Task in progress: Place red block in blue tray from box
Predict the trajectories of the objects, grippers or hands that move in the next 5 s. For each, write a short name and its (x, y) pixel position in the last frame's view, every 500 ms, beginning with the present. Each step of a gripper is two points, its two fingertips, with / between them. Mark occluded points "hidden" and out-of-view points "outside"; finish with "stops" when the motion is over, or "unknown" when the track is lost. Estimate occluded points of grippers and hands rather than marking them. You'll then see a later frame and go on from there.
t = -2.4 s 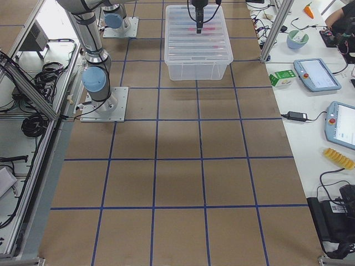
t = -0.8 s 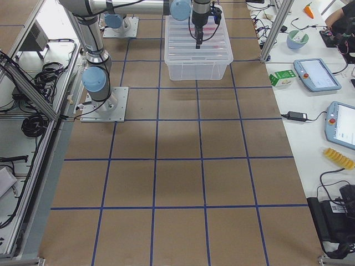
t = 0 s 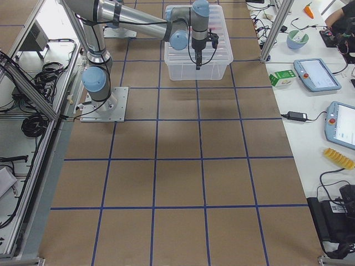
clear plastic box lid: (197, 33) (199, 39) (200, 44) (200, 50) (200, 53) stops
robot's left gripper: outside outside outside outside outside outside outside (190, 2)/(191, 9) (189, 12)/(191, 19) (188, 17)/(190, 24) (187, 20)/(189, 27)
robot's right gripper: (197, 59)/(198, 69) (198, 65)/(200, 74) (200, 73)/(202, 83) (201, 84)/(204, 95) (201, 86)/(204, 98) (205, 81)/(207, 92) (205, 52)/(206, 65) (199, 31)/(200, 42) (200, 28)/(201, 38) stops

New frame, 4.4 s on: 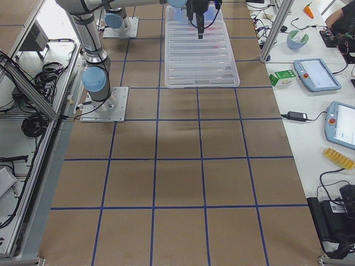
robot's left gripper: (188, 16)/(190, 23) (187, 20)/(189, 27) (188, 23)/(189, 30) (190, 26)/(192, 32) (192, 27)/(193, 34) (191, 28)/(192, 34) (191, 29)/(192, 35) (192, 29)/(193, 34) (193, 31)/(193, 33) (193, 24)/(193, 27) (194, 5)/(195, 8)

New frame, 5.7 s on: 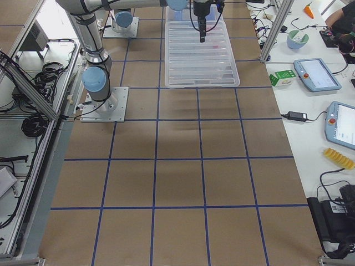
clear plastic box lid: (200, 53) (200, 53) (200, 53) (200, 53) (200, 53) (200, 51) (200, 46) (199, 39) (198, 33) stops
robot's left gripper: outside (191, 8)/(192, 10) (190, 11)/(191, 13) outside/(197, 4) outside outside outside stops
robot's right gripper: (201, 32)/(202, 42) (205, 43)/(207, 54) (203, 65)/(207, 78) (199, 86)/(203, 99) (197, 89)/(201, 102) (196, 88)/(199, 102) (194, 82)/(196, 95) (193, 73)/(193, 85) (193, 65)/(194, 76) (197, 61)/(198, 72) (197, 39)/(198, 50)

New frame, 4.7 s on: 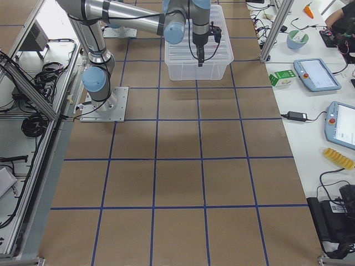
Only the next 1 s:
robot's right gripper: (199, 54)/(200, 65) (195, 32)/(196, 43) (193, 29)/(195, 39)

